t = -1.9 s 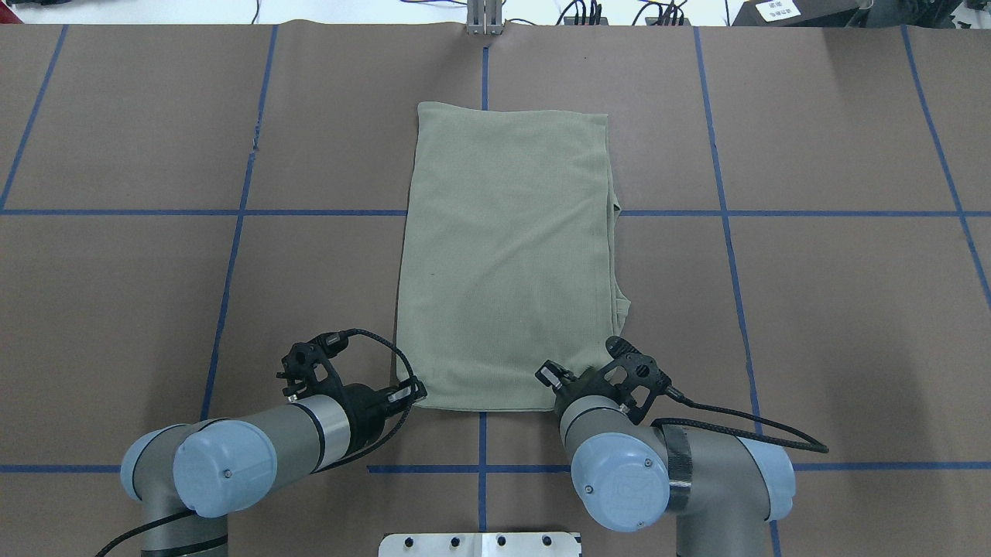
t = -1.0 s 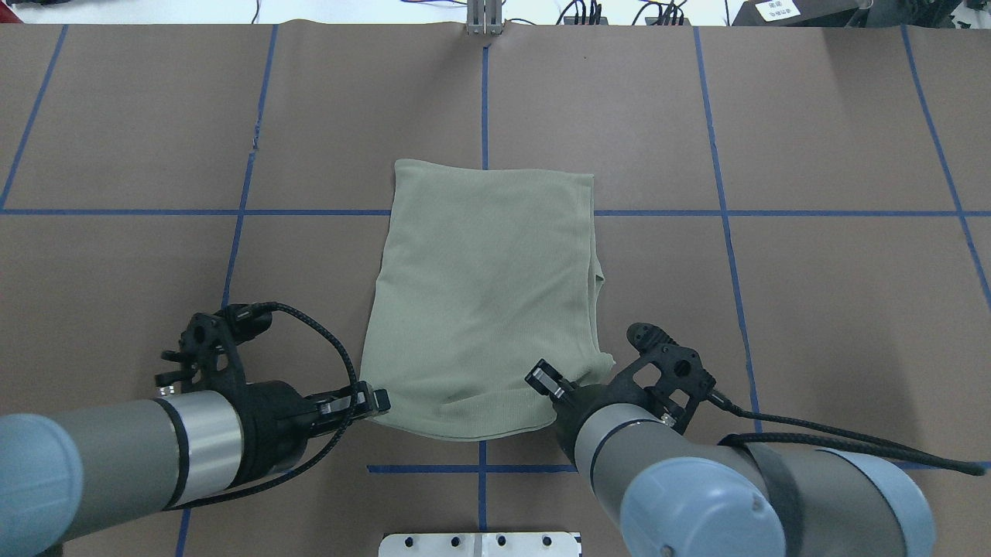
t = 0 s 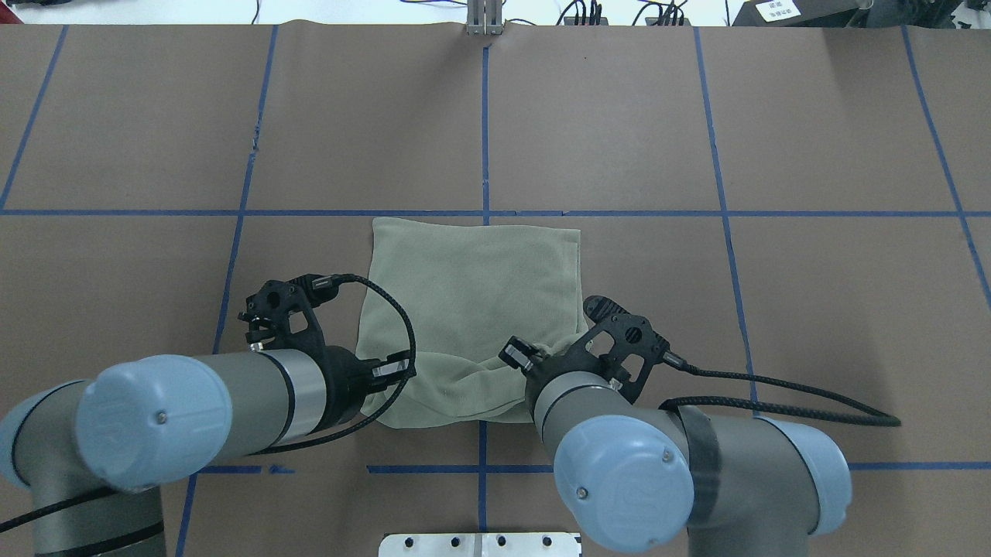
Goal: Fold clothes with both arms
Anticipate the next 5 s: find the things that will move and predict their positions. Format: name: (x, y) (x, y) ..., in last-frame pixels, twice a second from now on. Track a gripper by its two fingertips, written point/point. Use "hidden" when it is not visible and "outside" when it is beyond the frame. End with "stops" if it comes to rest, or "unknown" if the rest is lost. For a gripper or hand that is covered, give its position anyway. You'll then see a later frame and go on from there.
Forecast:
olive green shirt: (472, 323) (471, 318) (471, 311) (471, 307) (471, 305) stops
robot's left gripper: (400, 371)/(403, 370) (399, 298)/(401, 297) (384, 240)/(386, 239) (385, 233)/(387, 232) (377, 234)/(393, 231) (343, 210)/(397, 209) (323, 187)/(380, 191) (317, 188)/(374, 192) (316, 189)/(373, 193) (321, 201)/(377, 205) (344, 241)/(399, 246)
robot's right gripper: (538, 359)/(543, 362) (534, 295)/(538, 298) (537, 270)/(541, 272) (528, 253)/(532, 256) (530, 240)/(535, 243) (497, 239)/(548, 259) (486, 280)/(542, 293) (500, 249)/(554, 258) (558, 183)/(610, 187) (548, 152)/(603, 158) (533, 153)/(588, 161)

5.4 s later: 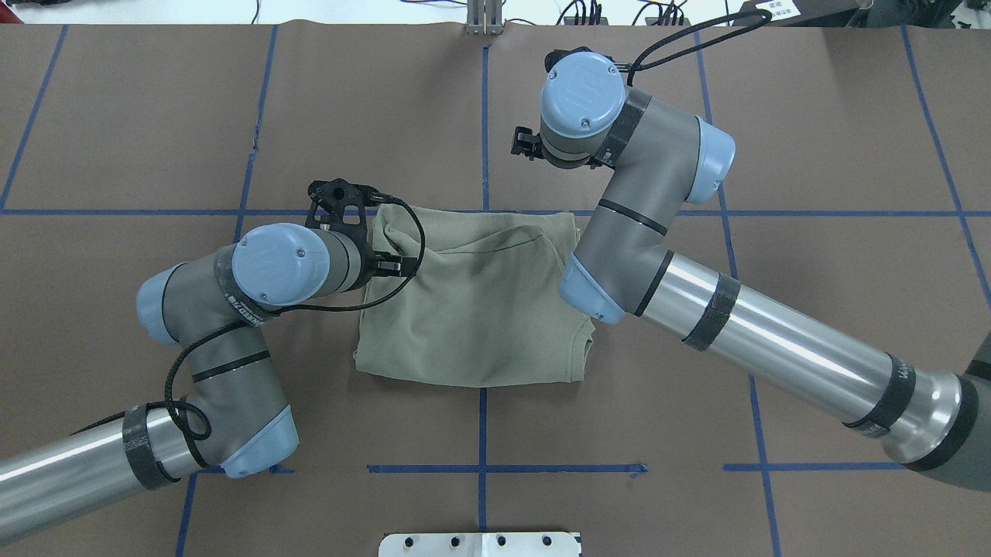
robot's left gripper: (349, 257)/(404, 263) (351, 247)/(404, 253) (317, 195)/(370, 201) (287, 154)/(342, 163) (171, 104)/(231, 128) outside outside outside outside outside outside
robot's right gripper: (534, 155)/(590, 162) (536, 156)/(592, 163) (539, 158)/(595, 165) (544, 159)/(600, 165) (641, 143)/(702, 137) (887, 111)/(957, 89) outside outside outside stops

